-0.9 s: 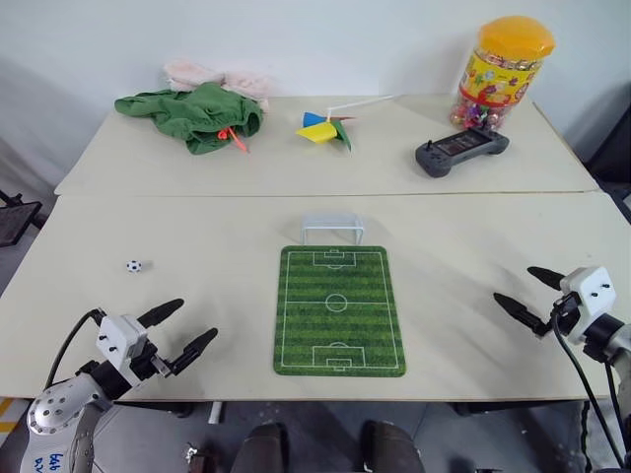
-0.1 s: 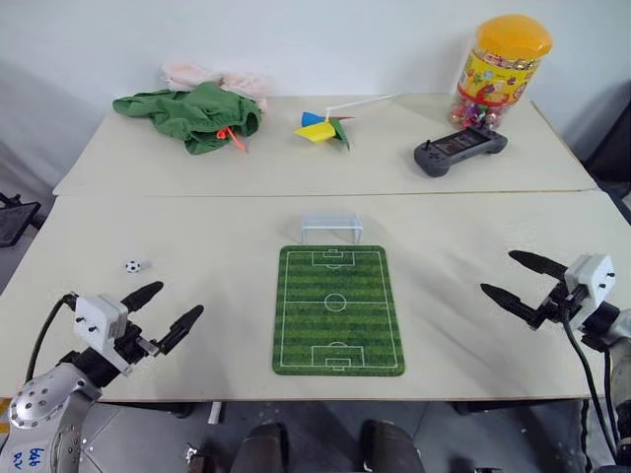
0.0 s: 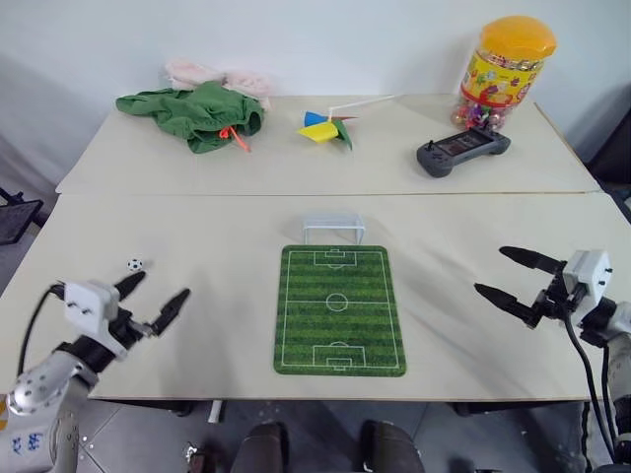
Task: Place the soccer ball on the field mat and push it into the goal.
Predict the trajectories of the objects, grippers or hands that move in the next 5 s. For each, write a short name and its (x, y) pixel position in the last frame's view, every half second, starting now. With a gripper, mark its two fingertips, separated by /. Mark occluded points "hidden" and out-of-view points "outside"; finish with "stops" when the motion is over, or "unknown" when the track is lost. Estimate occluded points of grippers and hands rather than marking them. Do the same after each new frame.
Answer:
small black-and-white soccer ball: (133, 266) (133, 266) (133, 266) (159, 274) (276, 304) (321, 327) (341, 345) (346, 354) (346, 353) (348, 349) (348, 348)
left gripper: (145, 272)/(189, 290) (142, 268)/(176, 279) (139, 264)/(162, 268) (161, 268)/(176, 272) (282, 295)/(291, 309) (329, 318)/(335, 336) (351, 336)/(356, 356) (357, 346)/(361, 365) (355, 344)/(359, 365) (359, 335)/(365, 381) (357, 316)/(364, 354)
right gripper: (499, 249)/(474, 285) (497, 249)/(475, 286) (496, 248)/(476, 287) (498, 258)/(482, 300) (501, 302)/(494, 351) (507, 312)/(501, 369) (513, 317)/(508, 380) (515, 333)/(511, 395) (529, 325)/(522, 385) (530, 319)/(518, 375) (529, 314)/(516, 369)

